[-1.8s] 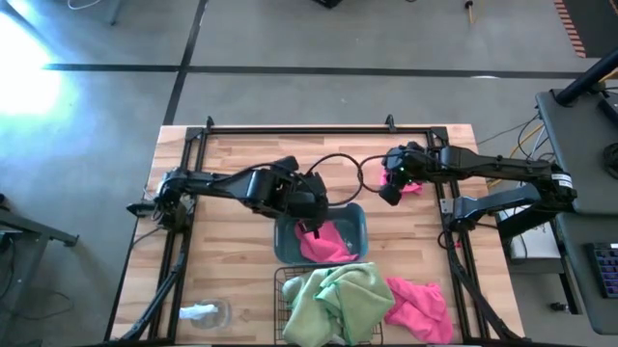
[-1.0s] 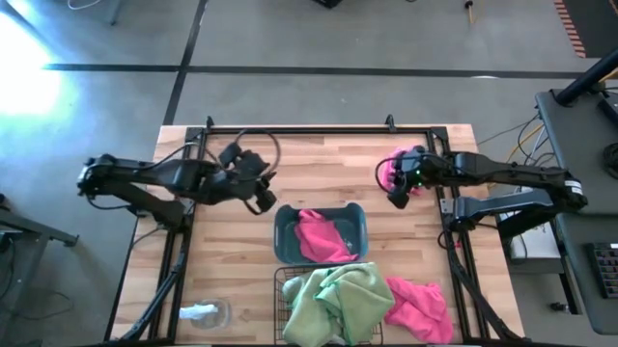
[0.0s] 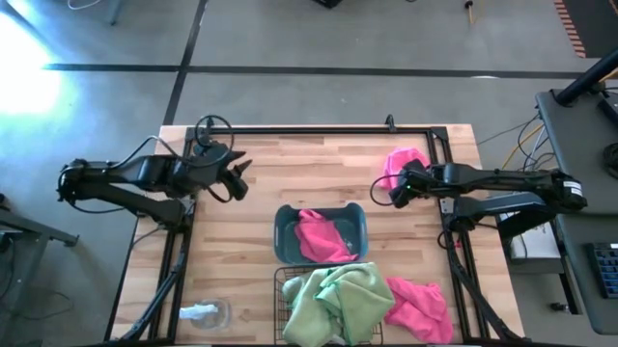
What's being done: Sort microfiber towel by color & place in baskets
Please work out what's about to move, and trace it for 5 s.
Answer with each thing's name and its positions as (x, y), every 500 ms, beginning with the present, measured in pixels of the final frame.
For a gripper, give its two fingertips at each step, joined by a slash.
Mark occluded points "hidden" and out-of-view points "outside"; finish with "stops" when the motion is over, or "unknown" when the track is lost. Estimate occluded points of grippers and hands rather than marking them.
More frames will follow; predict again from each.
pink microfiber towel: (405, 172) (405, 172) (404, 172) (402, 172) (400, 172) (391, 171) (369, 171) (351, 187) (343, 222) (332, 225) (307, 229)
robot's left gripper: (247, 154)/(252, 160) (237, 147)/(242, 153) (233, 145)/(239, 151) (230, 141)/(236, 147) (232, 141)/(238, 146) (239, 142)/(245, 147) (249, 144)/(255, 149) stops
robot's right gripper: (405, 186)/(408, 184) (399, 186)/(407, 182) (400, 188)/(409, 183) (394, 188)/(402, 184) (394, 184)/(395, 183) (388, 176)/(388, 176) (377, 144)/(377, 144) (365, 172)/(365, 172) (351, 200)/(351, 200) (336, 208)/(336, 208) (314, 219)/(314, 219)

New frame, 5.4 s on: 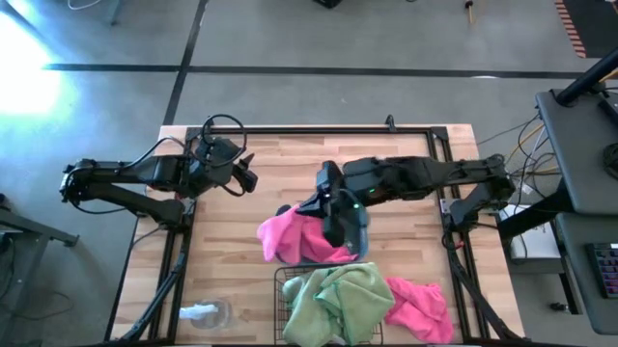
pink microfiber towel: (288, 232) (291, 228) (292, 227) (306, 236) stops
robot's left gripper: (247, 149)/(254, 154) (242, 146)/(247, 152) (236, 143)/(242, 149) (234, 142)/(240, 148) (229, 143)/(234, 149) (212, 145)/(217, 151) (201, 154)/(204, 160) (205, 152)/(206, 159) stops
robot's right gripper: (300, 209)/(300, 209) (304, 208)/(304, 208) (307, 207)/(308, 204) (316, 208)/(318, 202) (374, 216)/(377, 212) (387, 227)/(390, 224) (373, 251)/(376, 249) (396, 270)/(397, 267) (420, 287)/(422, 284) (423, 296)/(426, 293) (425, 311)/(428, 307)

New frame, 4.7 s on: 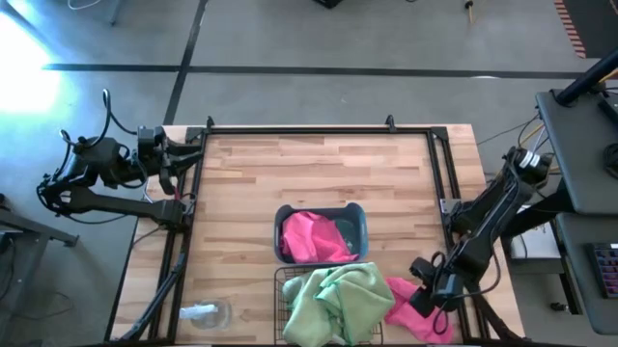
pink microfiber towel: (419, 308) (419, 308) (414, 309) (409, 309) (408, 309) (405, 304) (400, 296) (390, 272) (385, 250) (378, 235) (359, 237)
robot's right gripper: (422, 305)/(425, 302) (428, 313)/(431, 310) (426, 315)/(429, 311) (408, 311)/(412, 308) (405, 310)/(408, 306) (406, 307)/(407, 306) (400, 301)/(400, 301) (386, 270)/(386, 270) (389, 250)/(389, 250) (375, 237)/(375, 237) (365, 230)/(365, 230)

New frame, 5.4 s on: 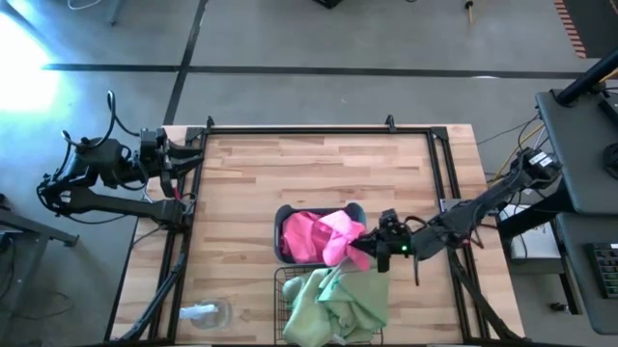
pink microfiber towel: (344, 238) (328, 238) (322, 238) stops
robot's left gripper: (205, 152)/(207, 159) (205, 153)/(207, 160) (206, 159)/(207, 166) (200, 168)/(199, 176) (159, 163)/(154, 171) (157, 162)/(150, 165) (154, 177)/(146, 184) (152, 185)/(144, 193) (162, 193)/(154, 202) (164, 204)/(156, 213) (166, 205)/(159, 213)
robot's right gripper: (350, 241)/(350, 241) (334, 241)/(334, 240) (323, 245)/(324, 240) (322, 239)/(322, 233) (328, 236)/(328, 230) (337, 234)/(337, 228) (332, 250)/(331, 245) (348, 249)/(347, 245) (380, 240)/(377, 236) (397, 234)/(394, 230) (406, 231)/(403, 227)

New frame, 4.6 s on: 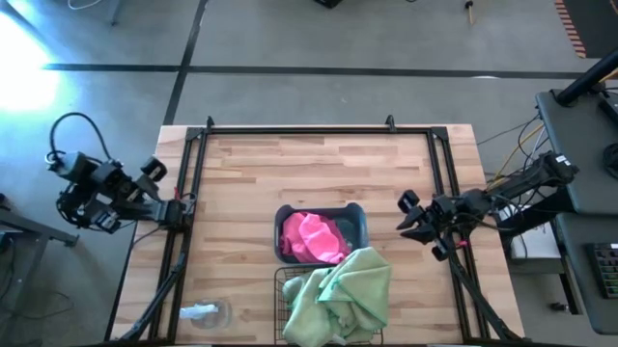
robot's left gripper: (164, 204)/(156, 213) (168, 205)/(161, 214) (179, 208)/(172, 216) (172, 205)/(165, 214) (171, 204)/(164, 213) (172, 205)/(165, 214) (175, 206)/(168, 215) (177, 207)/(170, 216) (191, 216)/(185, 224) (216, 225)/(210, 233) (224, 229)/(218, 236)
robot's right gripper: (401, 232)/(398, 228) (405, 231)/(402, 228) (389, 243)/(387, 239) (388, 245)/(386, 241) (391, 243)/(389, 239) (411, 229)/(408, 226) (420, 222)/(417, 219) (417, 223)/(414, 219) (409, 228)/(406, 224) stops

